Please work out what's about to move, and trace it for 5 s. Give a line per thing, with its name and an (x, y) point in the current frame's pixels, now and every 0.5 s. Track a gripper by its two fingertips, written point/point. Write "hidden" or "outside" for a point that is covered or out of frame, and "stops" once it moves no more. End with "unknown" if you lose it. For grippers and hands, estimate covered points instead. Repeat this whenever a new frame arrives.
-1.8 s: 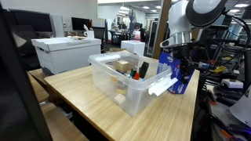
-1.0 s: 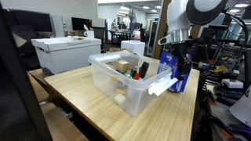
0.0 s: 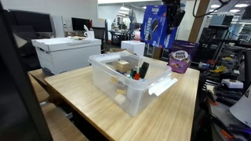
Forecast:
blue Oreo Cakesters box: (159, 27) (147, 20) (137, 26) (128, 35) (122, 39) (117, 37) (114, 36) (117, 42) (120, 47) (122, 49) (124, 54)
gripper: (168, 35)/(169, 36) (158, 23)/(158, 24) (150, 32)/(151, 33) (146, 42)/(147, 42) (138, 47)/(139, 47) (133, 46)/(134, 46) (130, 44)/(131, 45) (125, 45)/(126, 46) (130, 52)/(131, 52) (133, 56)/(134, 56) (133, 58)/(134, 57)

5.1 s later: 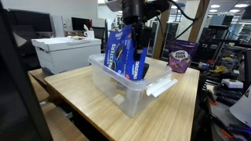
blue Oreo Cakesters box: (124, 55) (123, 57) (127, 56) (128, 56) (122, 57) (117, 60) (115, 63) (114, 67) (110, 70) (107, 69) (106, 68)
clear plastic bin: (129, 81) (129, 81) (129, 81) (129, 81) (129, 81) (129, 81) (129, 81) (129, 81) (127, 80) (125, 79) (123, 78)
white mug with markers: (136, 85) (136, 85) (136, 85) (136, 85) (136, 84) (137, 84) (138, 84) (139, 84) (137, 84) (133, 84) (130, 83)
small pale wooden cube: (118, 99) (118, 99) (118, 99) (118, 99) (118, 99) (118, 99) (118, 99) (118, 99) (115, 98) (110, 96) (106, 95)
gripper: (136, 61)/(137, 61) (142, 66)/(143, 66) (147, 65)/(148, 65) (145, 61)/(146, 61) (136, 62)/(137, 62) (131, 67)/(132, 67) (128, 68)/(129, 68) (129, 74)/(130, 73) (122, 73)/(123, 73) (113, 72)/(114, 72) (109, 72)/(109, 72)

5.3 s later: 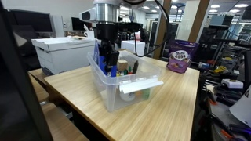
blue Oreo Cakesters box: (105, 68) (104, 75) (104, 75) (104, 76) (104, 76) (104, 76) (104, 76) (106, 76) (114, 77) (117, 77) (118, 77)
clear plastic bin: (122, 78) (122, 78) (122, 78) (122, 78) (122, 78) (122, 78) (122, 78) (124, 79) (131, 80) (133, 81) (134, 81)
white mug with markers: (129, 83) (129, 83) (129, 83) (129, 83) (129, 83) (129, 83) (129, 83) (132, 84) (146, 83) (150, 82) (151, 82)
small pale wooden cube: (105, 94) (105, 95) (105, 95) (105, 95) (105, 95) (105, 95) (105, 95) (109, 97) (125, 100) (130, 100) (132, 101)
gripper: (108, 72)/(109, 73) (110, 75)/(113, 77) (108, 51)/(116, 55) (130, 50)/(135, 50) (159, 55)/(160, 55) (159, 58)/(160, 58) (155, 64)/(155, 64) (156, 70)/(156, 70) (165, 67)/(166, 67) (168, 63)/(168, 63) (160, 57)/(161, 57)

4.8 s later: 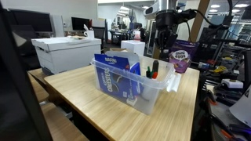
blue Oreo Cakesters box: (118, 77) (118, 77) (118, 77) (119, 78) (122, 79) (126, 81) (126, 81) (126, 81) (125, 83) (127, 85) (127, 84)
clear plastic bin: (134, 81) (134, 81) (134, 81) (135, 82) (137, 83) (141, 84) (141, 84) (141, 84) (140, 87) stops
white mug with markers: (151, 82) (151, 82) (151, 82) (152, 83) (155, 84) (159, 84) (160, 84) (160, 84) (160, 86) (162, 88) (162, 88)
small pale wooden cube: (132, 101) (132, 101) (132, 101) (133, 101) (138, 103) (144, 104) (144, 104) (144, 105) (144, 108) (145, 111) (145, 111)
gripper: (163, 59)/(164, 59) (150, 58)/(150, 58) (142, 71)/(142, 71) (146, 78)/(146, 78) (154, 79)/(154, 79) (153, 79)/(153, 79) (145, 76)/(145, 76) (144, 82)/(144, 82) (144, 87)/(144, 87) (150, 94)/(150, 95) (147, 92)/(148, 92)

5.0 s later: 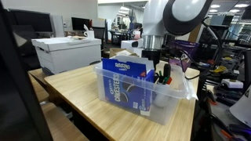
blue Oreo Cakesters box: (127, 84) (127, 84) (128, 86) (130, 88) (132, 90) (132, 90) (133, 93) (133, 94) (131, 93) (128, 91) (125, 89)
small pale wooden cube: (145, 111) (145, 111) (147, 112) (150, 115) (153, 117) (155, 119) (160, 119) (161, 123) stops
gripper: (147, 92)/(148, 92) (139, 86)/(139, 86) (139, 88)/(139, 88) (147, 94)/(147, 94) (150, 94)/(150, 94) (155, 90)/(155, 90) (147, 83)/(147, 83) (145, 81)/(146, 81) (143, 82)/(143, 82) (137, 82)/(137, 82) (129, 83)/(129, 83)

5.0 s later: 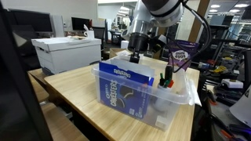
gripper: (129, 83)/(129, 83) (125, 81)/(125, 81) (137, 50)/(137, 50) (153, 38)/(153, 38) (167, 34)/(167, 34) (186, 30)/(190, 29) (187, 30)/(190, 30) (185, 44)/(185, 45) (186, 51)/(185, 53) (186, 52)/(185, 54) (184, 56)/(182, 58)

